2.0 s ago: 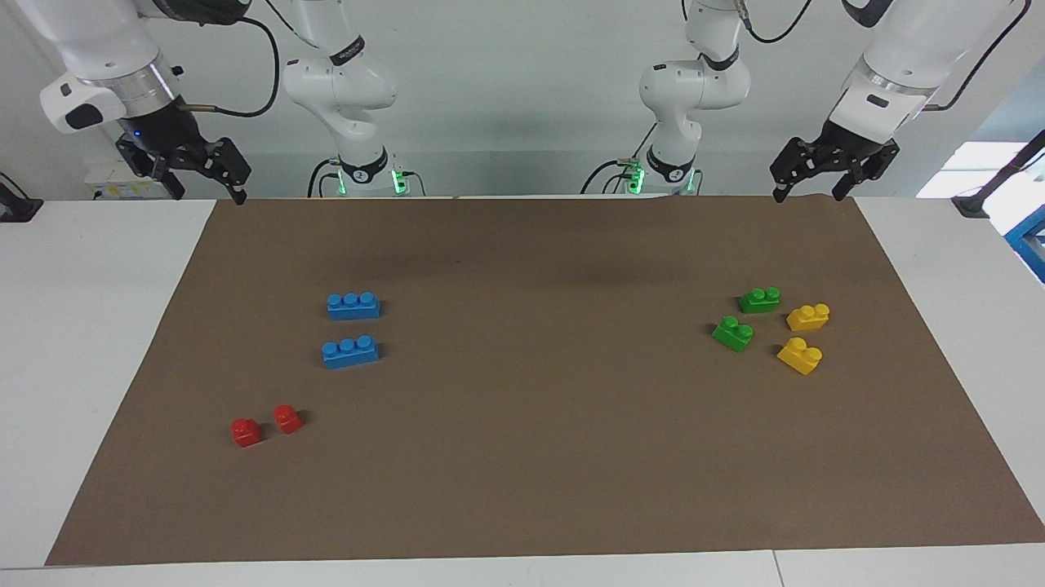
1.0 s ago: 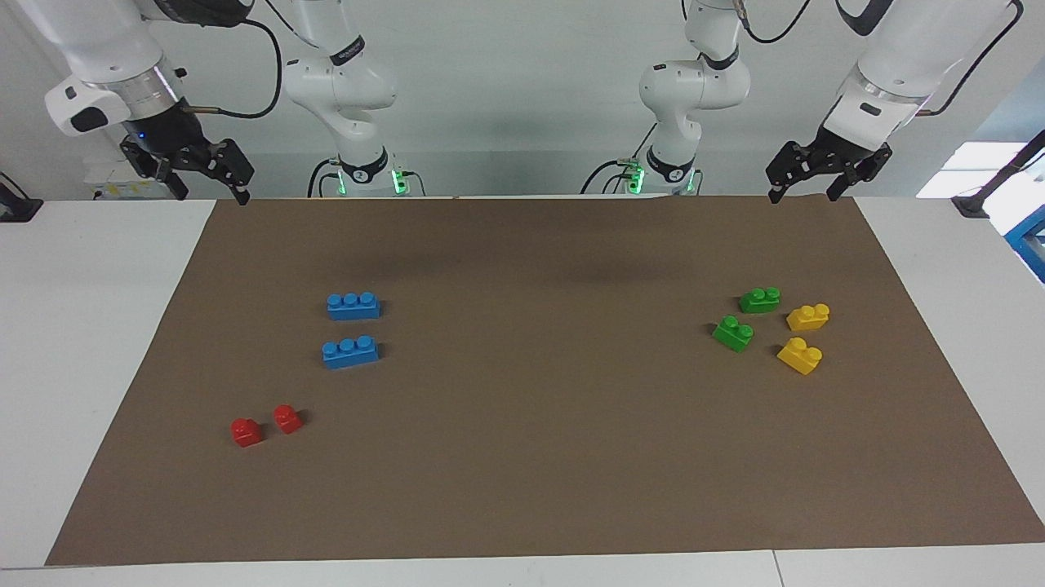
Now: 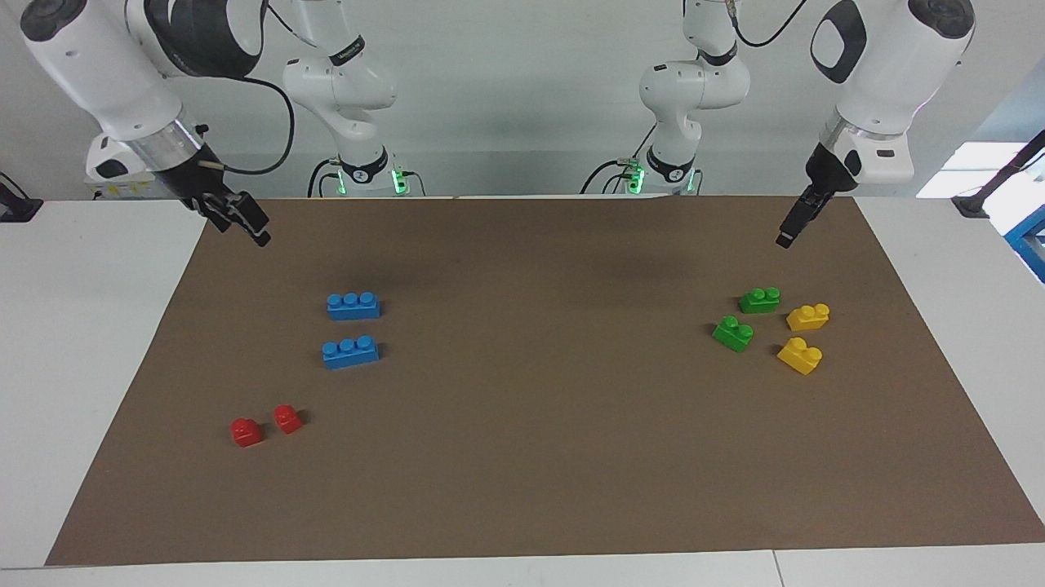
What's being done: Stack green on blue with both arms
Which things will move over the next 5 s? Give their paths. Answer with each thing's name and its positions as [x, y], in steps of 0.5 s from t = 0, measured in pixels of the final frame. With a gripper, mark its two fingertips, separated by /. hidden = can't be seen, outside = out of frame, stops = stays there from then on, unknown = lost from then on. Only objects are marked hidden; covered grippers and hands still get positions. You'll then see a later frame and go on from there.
long blue brick: [349, 352] [349, 352] [349, 352] [349, 352] [349, 352] [349, 352] [349, 352] [351, 354] [360, 351] [426, 319] [509, 310]
green brick: [733, 333] [733, 333] [733, 333] [733, 333] [733, 333] [733, 333] [732, 333] [734, 334] [746, 301] [691, 284] [662, 279]
robot's left gripper: [786, 244]/[809, 216] [779, 282]/[795, 251] [766, 322]/[781, 291] [755, 348]/[767, 316] [747, 358]/[758, 326] [740, 361]/[751, 329] [738, 353]/[743, 339] [743, 353]/[747, 342] [758, 320]/[763, 307] [701, 303]/[702, 288] [679, 296]/[675, 281]
robot's right gripper: [227, 229]/[264, 242] [307, 279]/[321, 304] [316, 300]/[323, 330] [325, 315]/[330, 347] [328, 333]/[331, 366] [329, 342]/[331, 376] [332, 344]/[334, 378] [334, 353]/[338, 372] [341, 357]/[344, 369] [408, 321]/[410, 336] [490, 308]/[492, 323]

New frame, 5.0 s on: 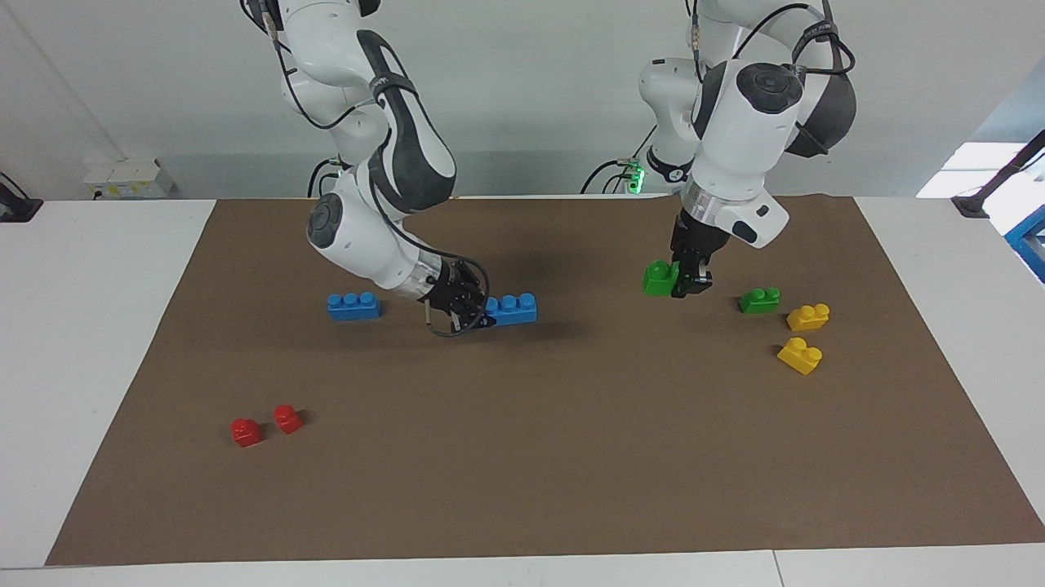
long blue brick: [511, 310] [511, 335] [508, 342] stops
green brick: [661, 279] [623, 276] [575, 283] [542, 302] [527, 319] [521, 329] stops
robot's left gripper: [679, 296]/[675, 281] [641, 292]/[637, 277] [588, 299]/[585, 286] [557, 317]/[554, 304] [535, 336]/[533, 323] [532, 342]/[531, 329] [533, 347]/[532, 335] [531, 349]/[531, 331] [547, 340]/[546, 307] [644, 326]/[642, 290] [755, 282]/[773, 251]
robot's right gripper: [491, 308]/[492, 324] [494, 331]/[494, 347] [490, 338]/[490, 353] [495, 340]/[494, 354] [498, 340]/[497, 354] [498, 340]/[497, 354] [498, 340]/[497, 354] [497, 341]/[497, 355] [495, 337]/[495, 360] [492, 335]/[493, 362] [448, 330]/[461, 365]

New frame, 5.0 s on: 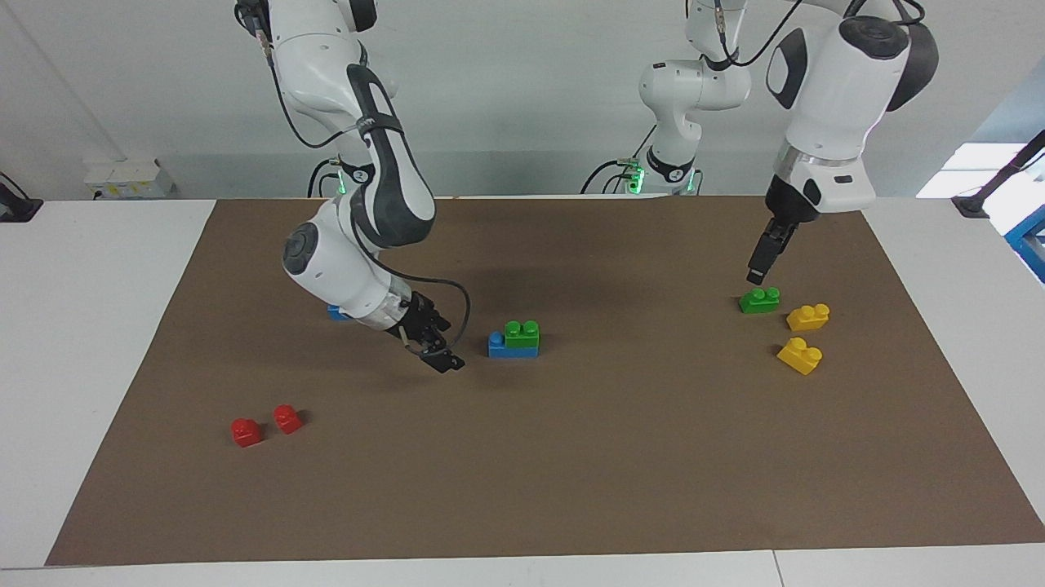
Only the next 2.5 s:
robot's left gripper: [756, 281]/[776, 250] [799, 229]/[847, 219] [790, 220]/[840, 212] [779, 203]/[830, 195] stops
robot's right gripper: [447, 330]/[460, 365] [331, 308]/[358, 328] [253, 252]/[304, 255] [225, 212]/[283, 215] [232, 223]/[288, 227] [240, 236]/[293, 241]

